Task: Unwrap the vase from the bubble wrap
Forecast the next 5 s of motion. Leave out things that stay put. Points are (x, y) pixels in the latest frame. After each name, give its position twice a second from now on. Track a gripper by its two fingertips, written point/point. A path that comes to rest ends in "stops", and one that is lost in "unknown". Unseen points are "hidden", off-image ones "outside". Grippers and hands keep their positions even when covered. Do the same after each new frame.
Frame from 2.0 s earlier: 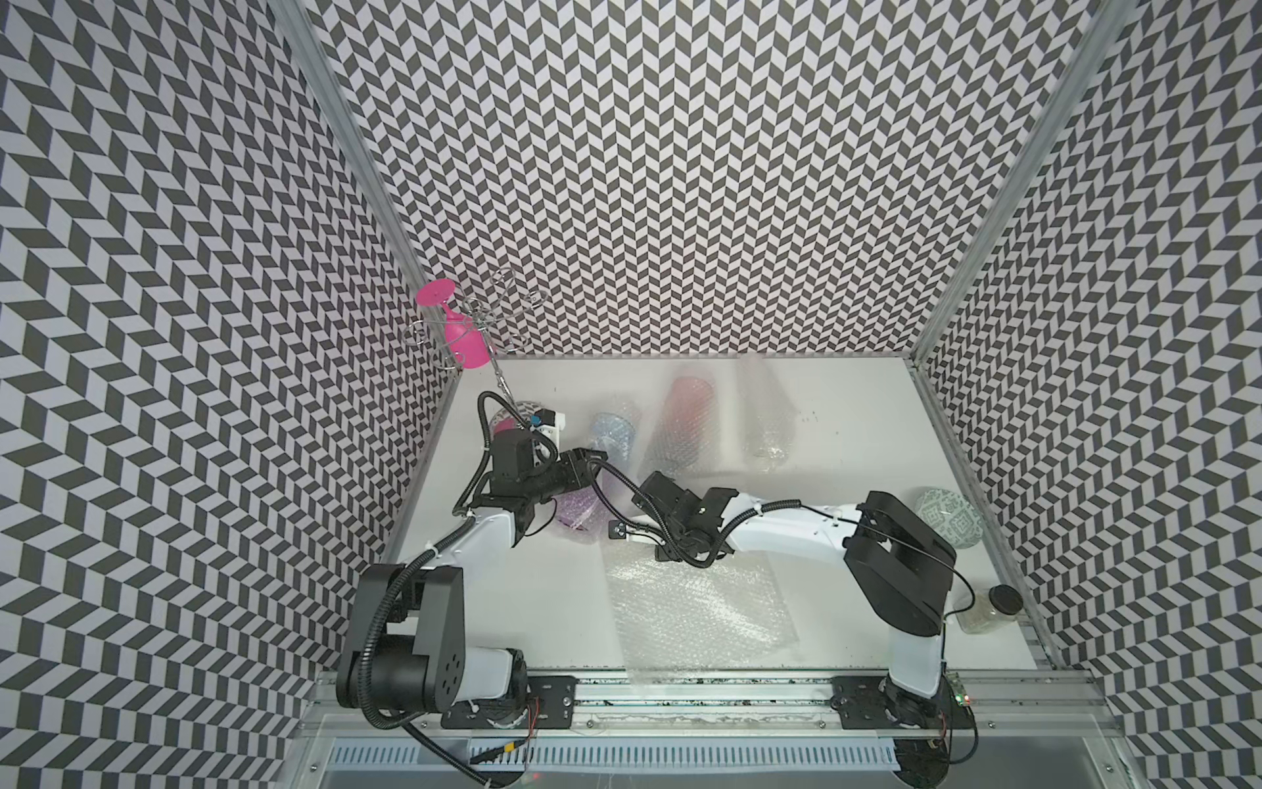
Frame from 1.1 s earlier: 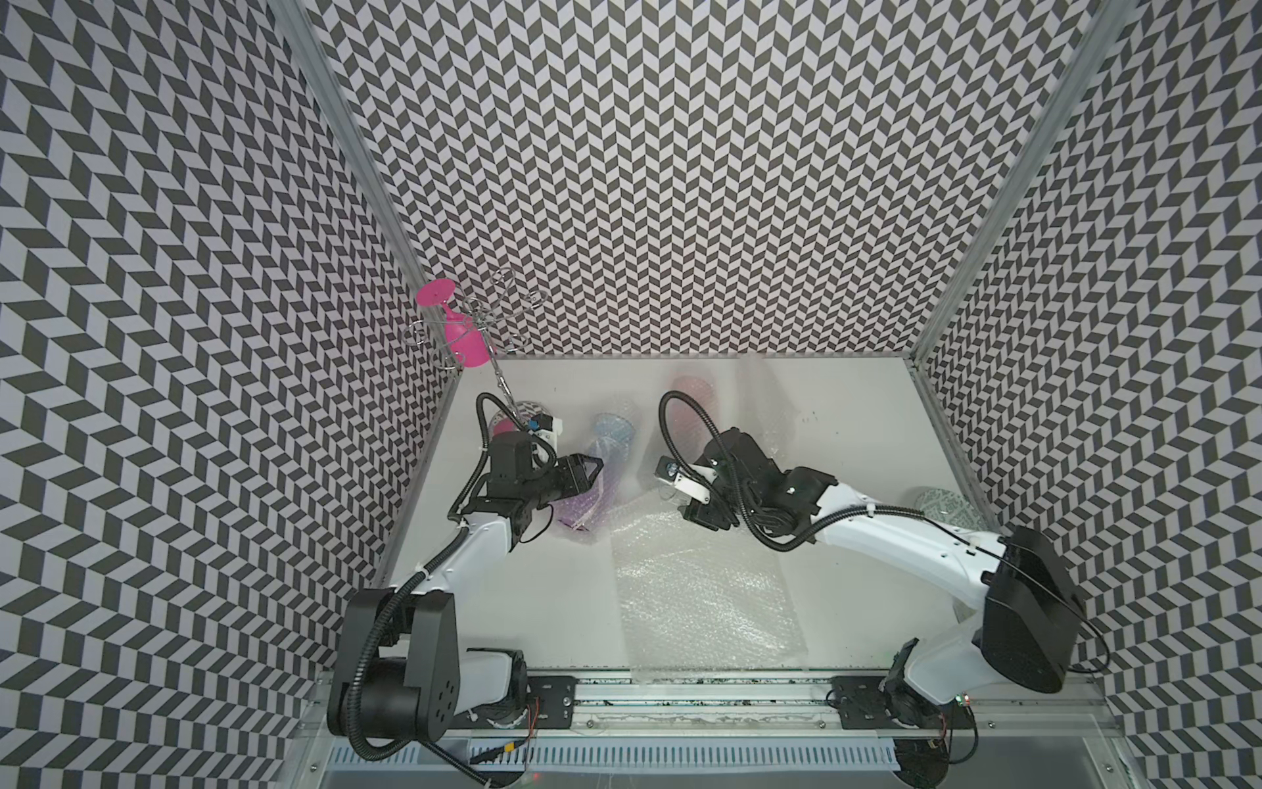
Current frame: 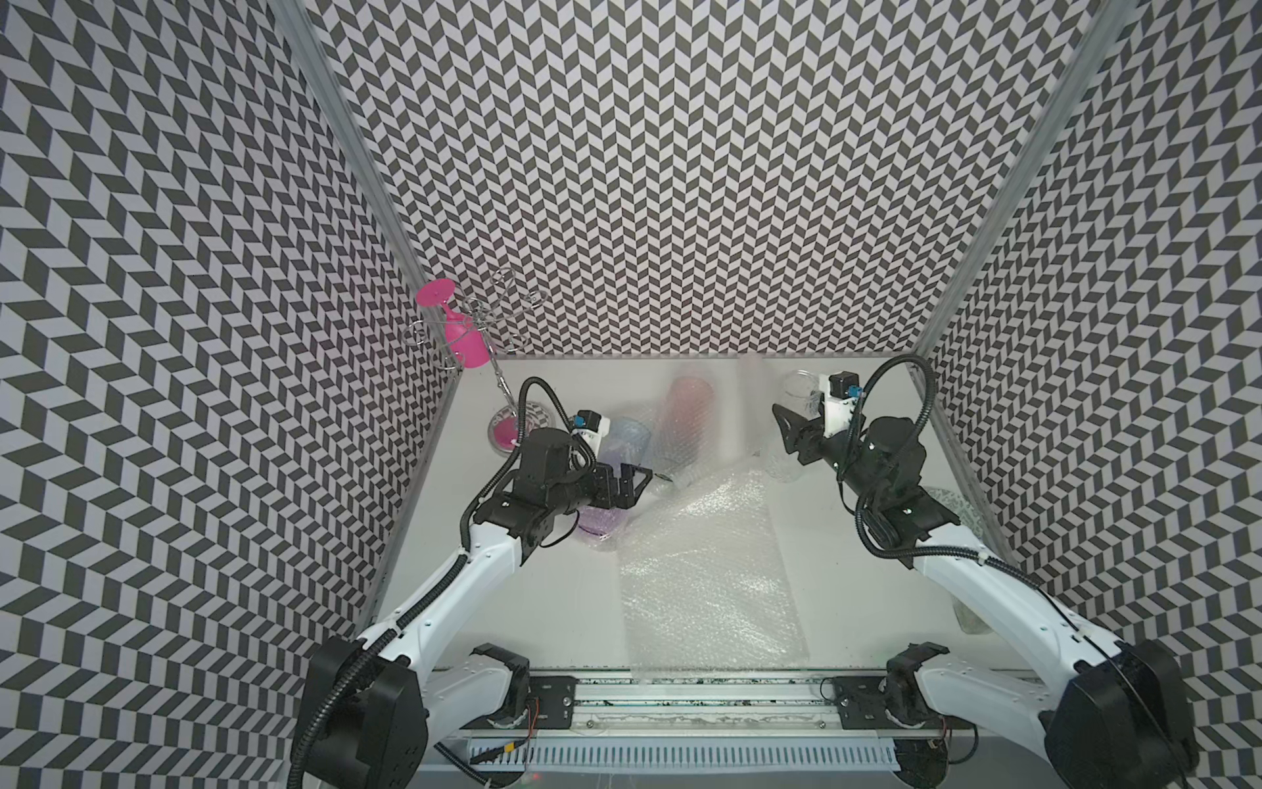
clear glass vase: (793, 424) (811, 405) (829, 386) (829, 391) stops
robot's left gripper: (612, 469)/(652, 474) (631, 479)/(669, 487) (637, 483)/(675, 487) (641, 471)/(679, 474) (635, 471)/(675, 474) (634, 472)/(674, 476) (646, 481)/(687, 493) (640, 498)/(681, 513) (657, 508)/(696, 532) (673, 507)/(687, 517) (683, 479)/(684, 480)
robot's right gripper: (778, 404)/(811, 394) (826, 362)/(861, 360) (826, 357)/(858, 356) (820, 363)/(851, 362) (818, 375)/(857, 374) (829, 363)/(878, 363) (802, 373)/(855, 371) (773, 461)/(820, 455) (767, 479)/(811, 471) (773, 482)/(817, 472) (776, 482)/(823, 470)

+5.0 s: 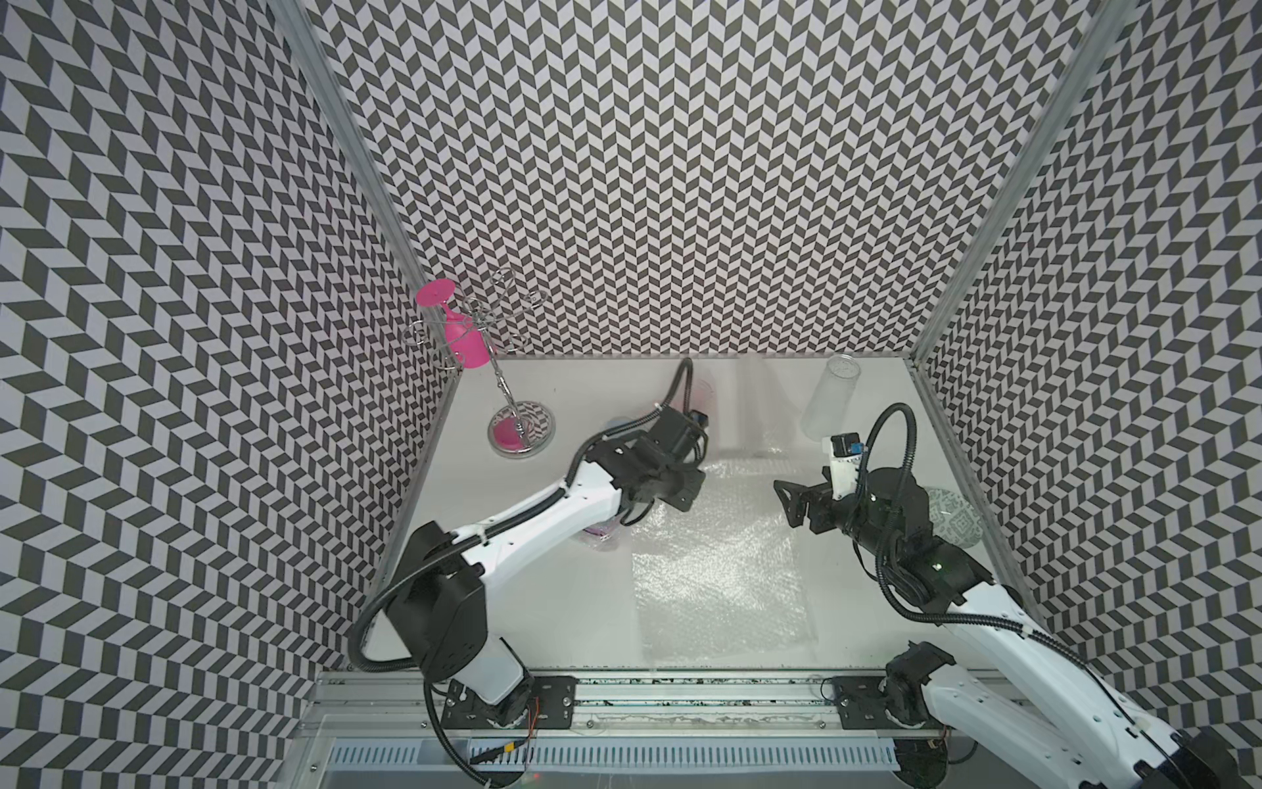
bubble wrap sheet: (720, 558) (580, 442) (522, 501) (496, 526) (477, 531) stops
red and grey glass vase: (678, 432) (678, 432) (678, 432) (678, 432) (678, 432) (678, 432) (680, 436) (689, 478) (698, 520) (708, 534) (708, 537)
bubble wrap sheet: (678, 430) (678, 430) (678, 430) (678, 430) (678, 430) (678, 430) (680, 436) (689, 478) (698, 520) (708, 534) (708, 537)
robot's left gripper: (683, 479)/(684, 480) (495, 431)/(496, 431) (417, 494)/(419, 493) (394, 503)/(450, 482) (542, 467)/(595, 461) (638, 439)/(683, 451) (665, 412)/(707, 425) (667, 436)/(702, 447) (685, 512)/(722, 522) (676, 529)/(721, 546) (687, 527)/(735, 546)
robot's right gripper: (776, 482)/(823, 470) (767, 485)/(813, 466) (739, 505)/(783, 471) (741, 506)/(786, 471) (733, 485)/(782, 464) (724, 486)/(772, 480) (743, 475)/(790, 467) (744, 484)/(788, 473) (757, 508)/(798, 502) (769, 514)/(808, 511) (773, 520)/(809, 510)

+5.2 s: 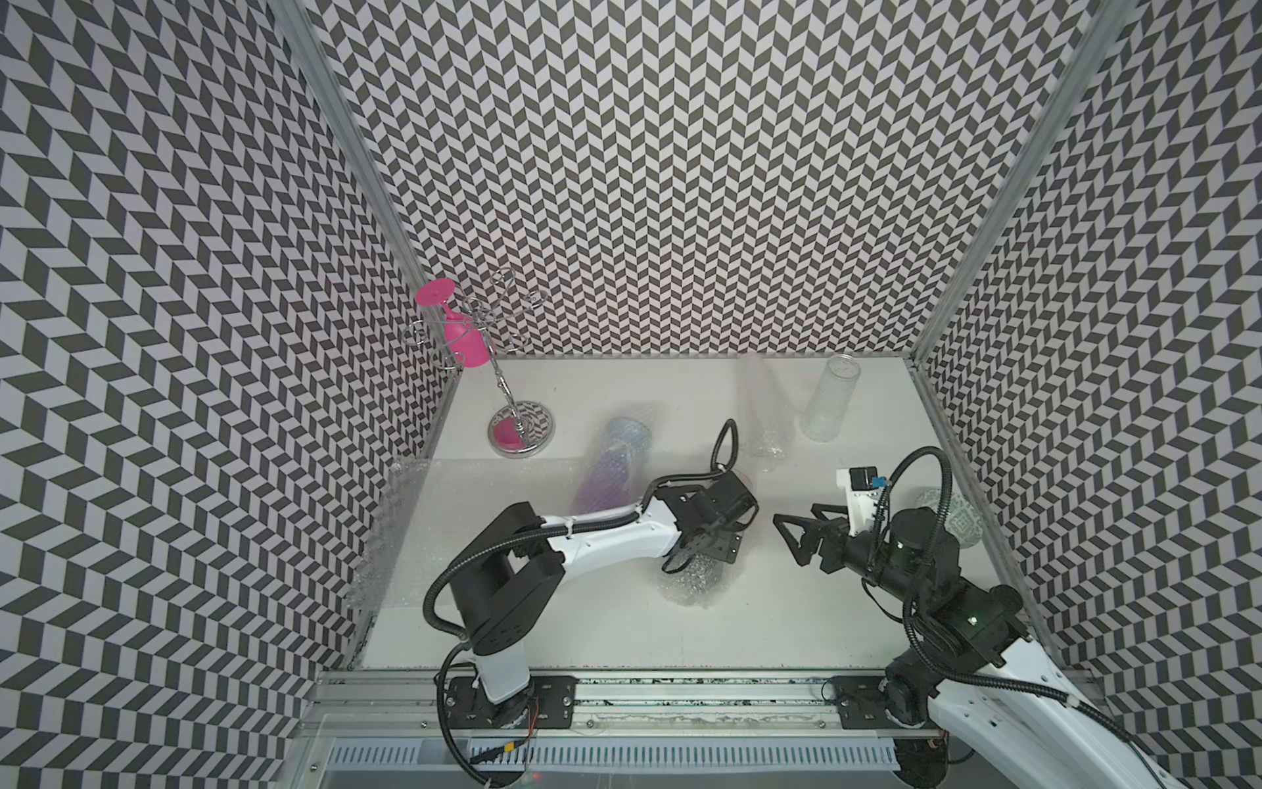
red and grey glass vase: (706, 537) (698, 537) (751, 552) (745, 551) (739, 549) (733, 546) (711, 534) (694, 526) (689, 527) (694, 536) (697, 539)
bubble wrap sheet: (706, 537) (698, 537) (751, 552) (745, 551) (739, 549) (733, 546) (711, 534) (694, 526) (689, 527) (694, 535) (697, 537)
robot's left gripper: (685, 525)/(727, 540) (683, 534)/(717, 531) (713, 527)/(739, 521) (704, 516)/(742, 525) (722, 519)/(768, 539) (718, 526)/(756, 547) (674, 506)/(709, 516) (654, 497)/(677, 502) (652, 519)/(671, 523) (649, 531)/(670, 535) (644, 533)/(670, 539)
robot's right gripper: (774, 518)/(810, 509) (775, 522)/(813, 519) (746, 564)/(778, 562) (742, 564)/(773, 560) (768, 552)/(799, 551) (782, 560)/(815, 564) (770, 561)/(804, 566) (742, 565)/(774, 566) (693, 572)/(722, 562) (689, 572)/(719, 559) (702, 590)/(730, 575)

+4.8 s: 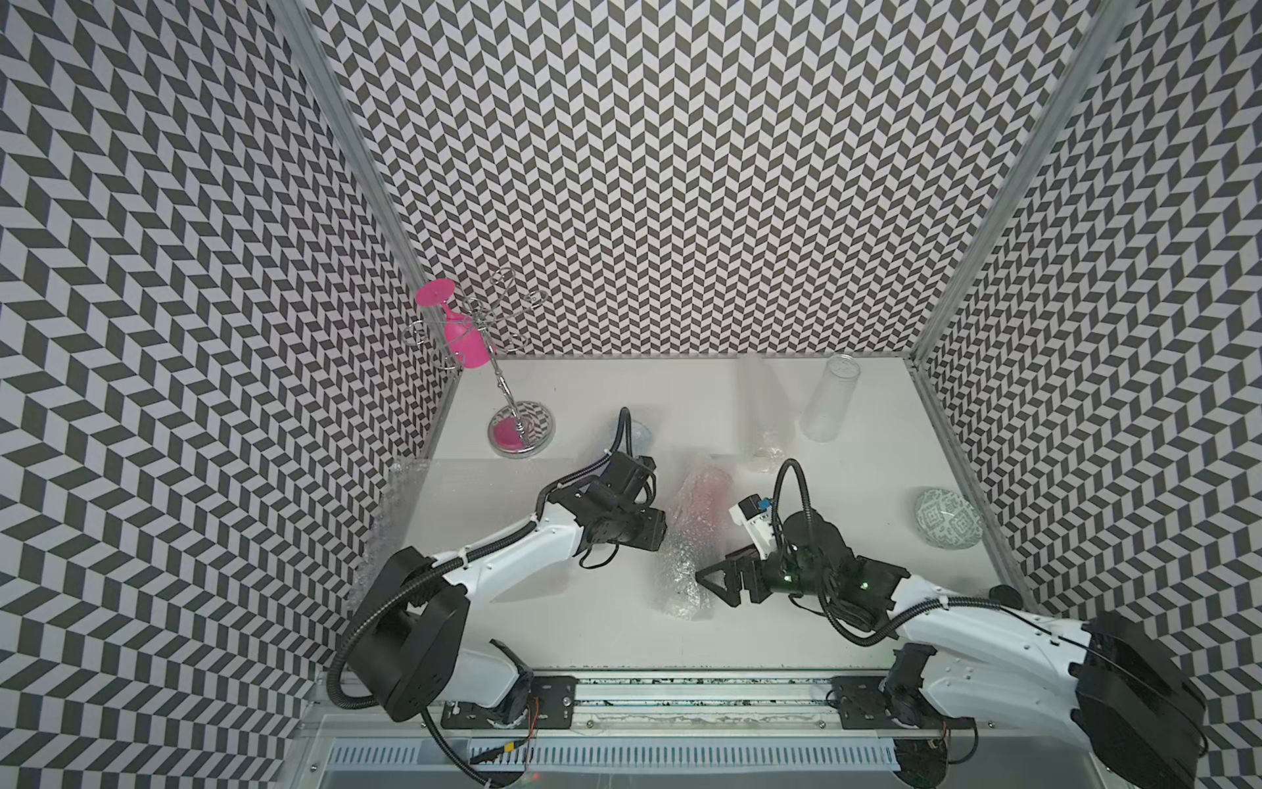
robot's left gripper: (644, 529)/(668, 534) (663, 560)/(692, 576) (655, 581)/(683, 595) (661, 581)/(674, 588) (668, 583)/(669, 584) (670, 598)/(671, 599) (660, 594)/(680, 603) (650, 555)/(685, 567) (633, 485)/(668, 491) (662, 448)/(697, 457) (667, 463)/(698, 473)
robot's right gripper: (697, 578)/(725, 561) (699, 604)/(726, 589) (702, 605)/(722, 595) (704, 605)/(713, 599) (710, 600)/(711, 600) (719, 596)/(720, 596) (733, 592)/(734, 591) (730, 584)/(749, 577) (706, 538)/(739, 530) (711, 479)/(741, 477) (693, 500)/(715, 493)

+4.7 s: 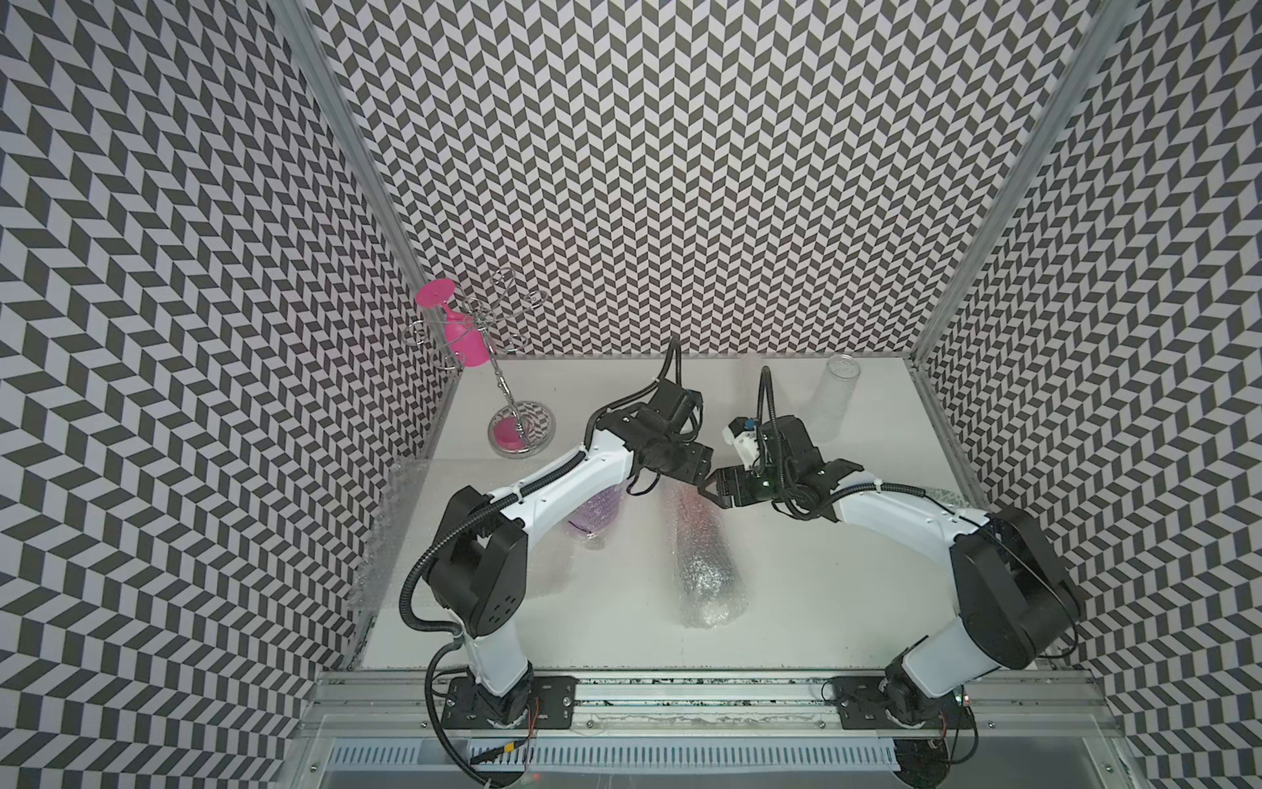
red and grey glass vase: (704, 540) (705, 542) (705, 541) (704, 538) (702, 538) (705, 536) (708, 534) (712, 533) (730, 533) stops
robot's left gripper: (673, 456)/(707, 467) (664, 463)/(692, 472) (673, 465)/(682, 469) (674, 465)/(677, 466) (672, 466)/(673, 466) (656, 459)/(657, 459) (655, 466)/(656, 466) (651, 467)/(652, 468) (639, 478)/(640, 478) (625, 485)/(627, 485) (618, 486)/(633, 487)
robot's right gripper: (699, 489)/(725, 484) (694, 509)/(715, 502) (695, 504)/(706, 499) (705, 499)/(706, 498) (710, 499)/(712, 498) (728, 506)/(729, 506) (730, 503)/(740, 498) (705, 482)/(727, 467) (696, 488)/(725, 470) (704, 488)/(737, 476) (695, 499)/(733, 485)

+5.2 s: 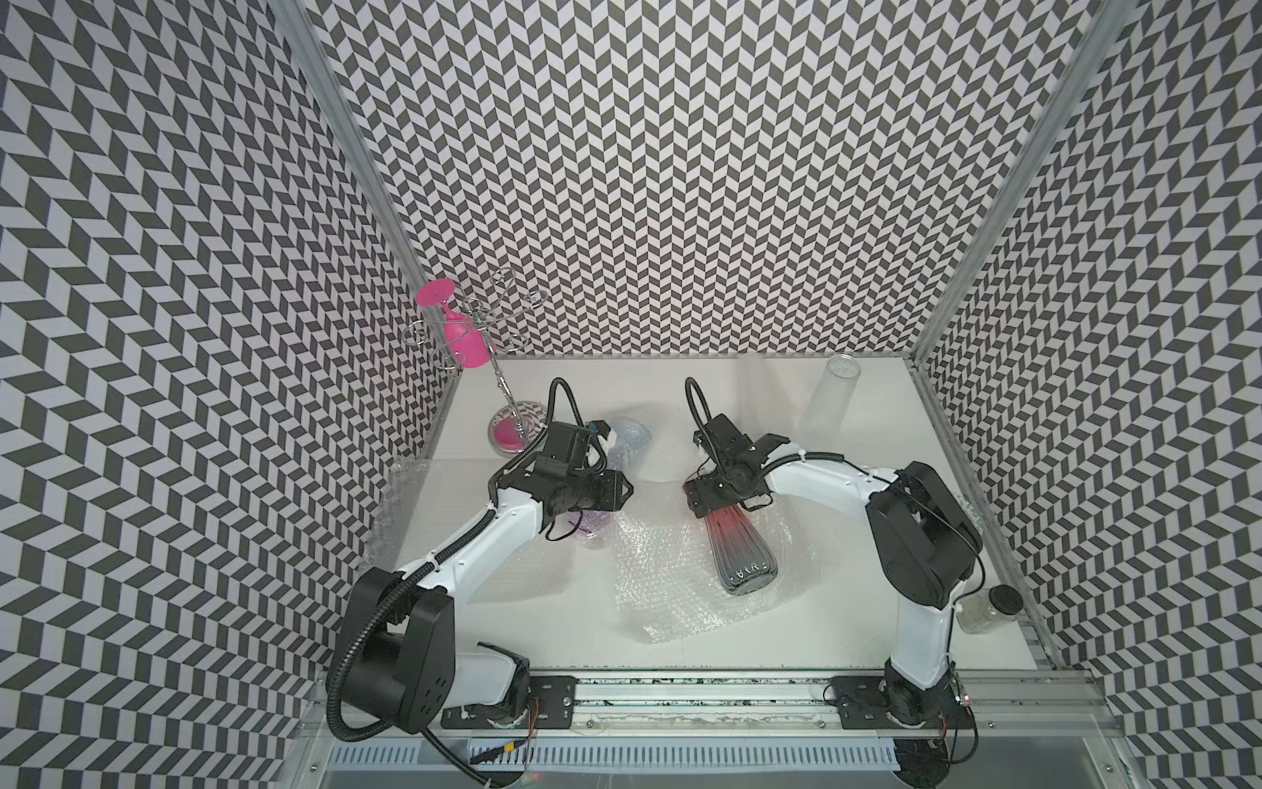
red and grey glass vase: (735, 535) (735, 537) (737, 537) (739, 528) (742, 513) (778, 487) (847, 460) (896, 439) (905, 416) (893, 401) (886, 398)
robot's left gripper: (617, 489)/(633, 490) (620, 491)/(635, 493) (622, 493)/(636, 495) (621, 499)/(635, 500) (620, 501)/(635, 502) (611, 498)/(645, 501) (616, 501)/(657, 507) (617, 490)/(659, 497) stops
robot's right gripper: (690, 505)/(728, 491) (695, 507)/(729, 495) (697, 511)/(728, 500) (703, 487)/(733, 474) (720, 498)/(748, 482) (746, 470)/(778, 453) (835, 435)/(874, 434) (911, 417)/(949, 430) (912, 376)/(948, 384) (889, 377)/(923, 381) (882, 374)/(915, 376)

